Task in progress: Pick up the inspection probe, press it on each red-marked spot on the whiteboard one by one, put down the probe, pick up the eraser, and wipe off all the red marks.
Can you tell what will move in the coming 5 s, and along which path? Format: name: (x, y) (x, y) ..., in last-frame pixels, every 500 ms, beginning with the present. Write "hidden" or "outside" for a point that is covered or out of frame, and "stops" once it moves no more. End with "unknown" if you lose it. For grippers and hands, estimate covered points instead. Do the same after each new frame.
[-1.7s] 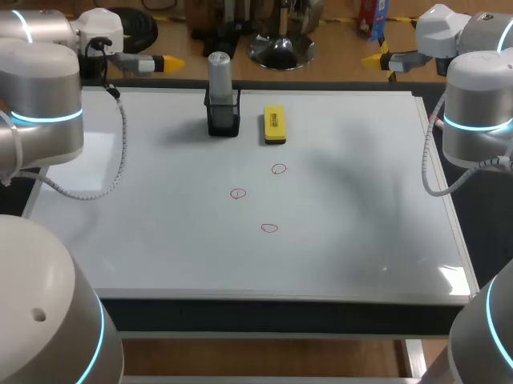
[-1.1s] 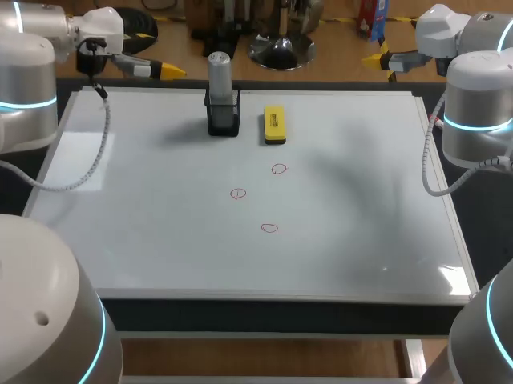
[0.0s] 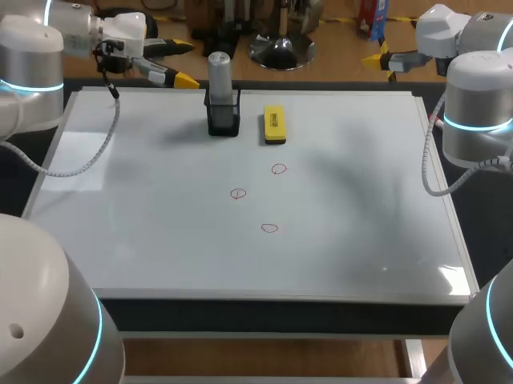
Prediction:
silver cylindrical probe: (221, 90) (221, 90) (221, 90) (221, 90) (221, 90) (221, 90) (221, 90) (221, 88) (221, 81) (220, 71) (213, 61)
robot's left gripper: (196, 64) (207, 69) (208, 69) (217, 66) (225, 71) (229, 71) (230, 70) (231, 70) (232, 63) (231, 51) (230, 38)

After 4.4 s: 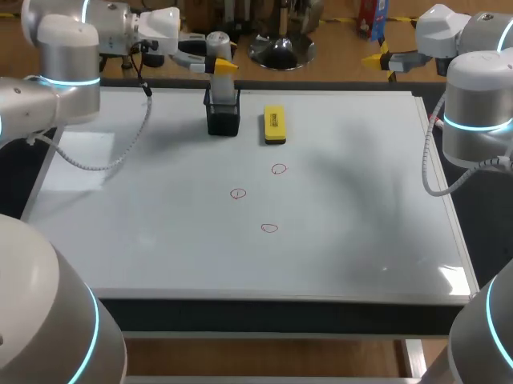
silver cylindrical probe: (221, 73) (214, 63) (207, 52) (182, 60) (156, 75) (135, 90) stops
robot's left gripper: (231, 54) (231, 41) (220, 31) (194, 40) (160, 55) (145, 70) stops
robot's right gripper: (388, 43) (388, 43) (388, 43) (388, 43) (388, 43) (388, 43) (388, 43) (379, 46) (358, 55) (342, 64) (333, 70)

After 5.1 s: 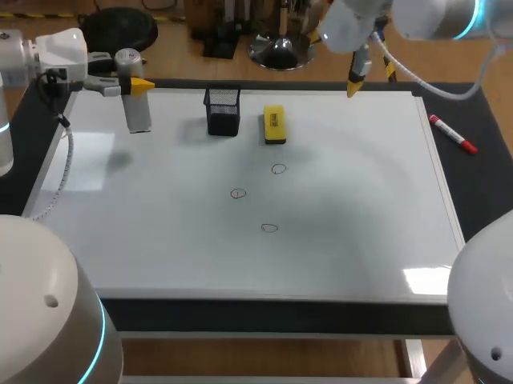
yellow whiteboard eraser: (275, 125) (275, 125) (275, 125) (275, 125) (275, 125) (275, 125) (275, 125) (275, 125) (276, 124) (286, 118) (318, 120)
robot's right gripper: (330, 70) (320, 74) (320, 72) (313, 79) (295, 100) (284, 113) (280, 120) (279, 124) (278, 124) (286, 118) (319, 112)

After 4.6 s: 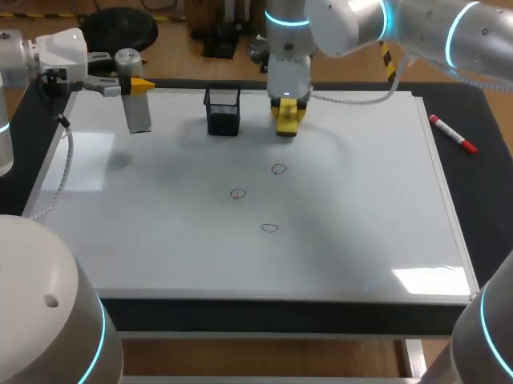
silver cylindrical probe: (134, 91) (134, 91) (134, 91) (134, 91) (134, 91) (134, 91) (134, 91) (147, 102) (171, 125) (196, 141) (217, 151)
yellow whiteboard eraser: (288, 117) (322, 120) (357, 124) (386, 133) (393, 137) stops
robot's left gripper: (143, 71) (143, 71) (143, 71) (143, 71) (143, 71) (143, 71) (143, 71) (155, 80) (181, 106) (208, 124) (228, 132)
robot's right gripper: (290, 116) (323, 113) (357, 122) (387, 132) (393, 136) stops

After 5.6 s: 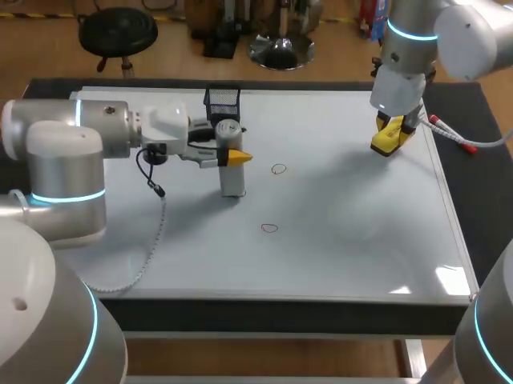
silver cylindrical probe: (231, 158) (234, 159) (235, 160) (235, 160) (235, 160) (234, 160) (220, 154) (193, 157) (162, 162) (131, 168) (115, 173)
robot's left gripper: (242, 140) (246, 142) (246, 143) (246, 143) (246, 143) (246, 143) (233, 136) (203, 133) (169, 136) (138, 144) (122, 151)

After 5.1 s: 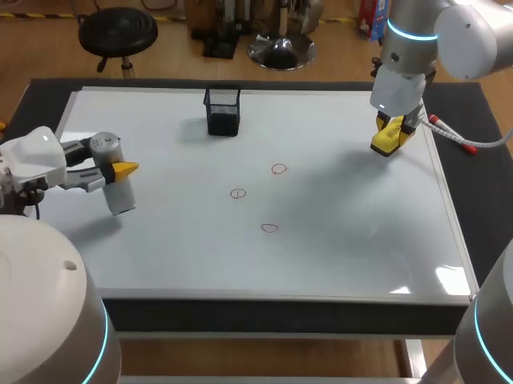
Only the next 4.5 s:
yellow whiteboard eraser: (392, 136) (392, 136) (383, 138) (340, 150) (294, 162) (256, 172) (233, 181) (231, 184) (234, 186) (249, 185)
robot's right gripper: (393, 135) (393, 135) (385, 137) (341, 147) (295, 161) (256, 171) (232, 178) (229, 186) (236, 187) (251, 186)

